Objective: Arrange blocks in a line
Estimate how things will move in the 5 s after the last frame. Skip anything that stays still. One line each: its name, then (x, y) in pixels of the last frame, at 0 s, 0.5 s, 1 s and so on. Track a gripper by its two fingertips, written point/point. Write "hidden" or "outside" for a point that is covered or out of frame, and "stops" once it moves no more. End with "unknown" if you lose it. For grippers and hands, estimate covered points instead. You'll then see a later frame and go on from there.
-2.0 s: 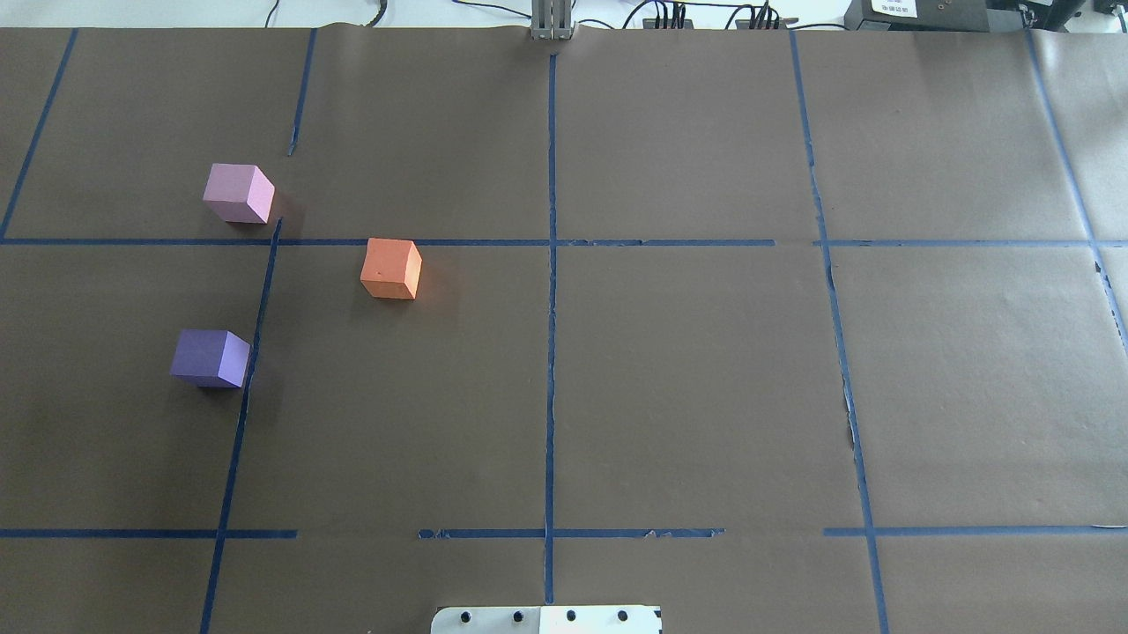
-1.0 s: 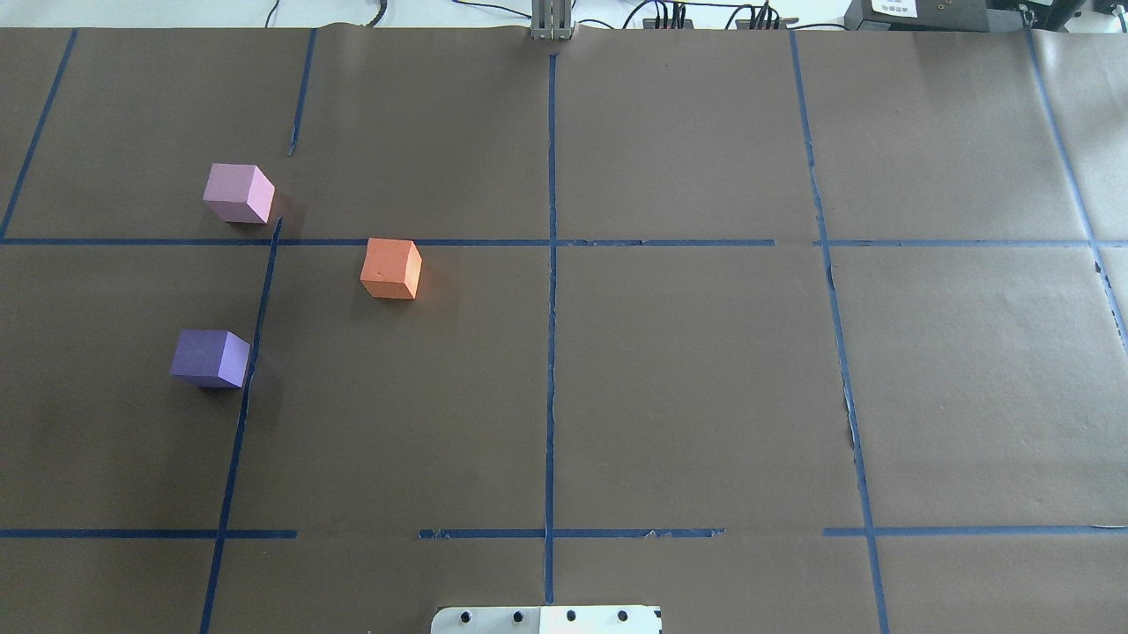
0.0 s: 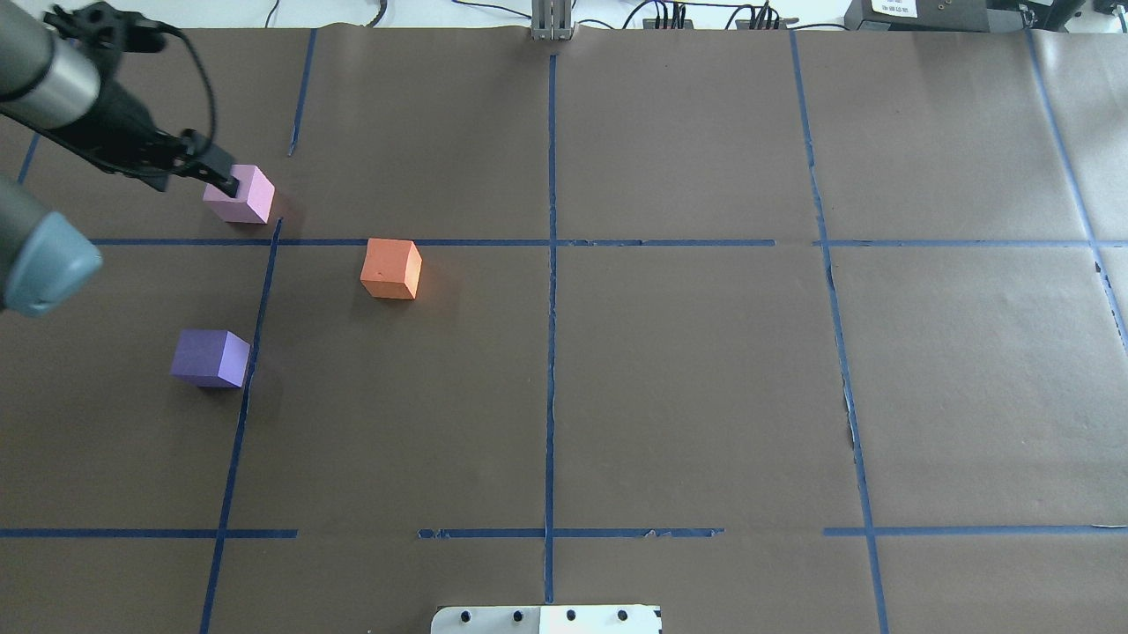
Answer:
orange block: (391, 269) (391, 269) (391, 269) (391, 269) (391, 269) (391, 269) (385, 262) (312, 226) (229, 233) (206, 243) (203, 247)
robot's left gripper: (220, 200)/(286, 208) (351, 254)/(416, 259) (353, 262)/(417, 263) (360, 267)/(423, 268) (360, 268)/(422, 269) (364, 273)/(421, 274) (377, 264)/(415, 265) (301, 227)/(341, 227) (200, 238)/(240, 242) (190, 248)/(228, 251) (191, 251)/(228, 254)

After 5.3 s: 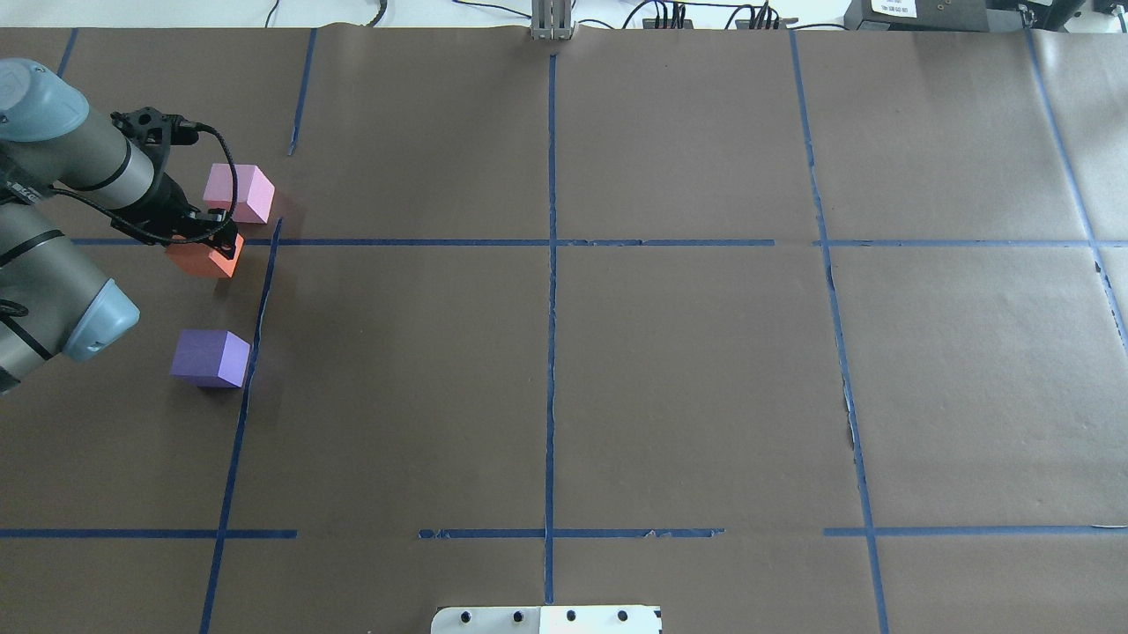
orange block: (204, 248) (212, 256) (221, 264) stops
robot's left gripper: (196, 256)/(232, 257) (206, 266)/(242, 266) (211, 271)/(246, 272) (209, 272)/(248, 273) (197, 266)/(256, 267) (174, 238)/(236, 240) (102, 185)/(173, 190) outside/(29, 165) outside outside outside

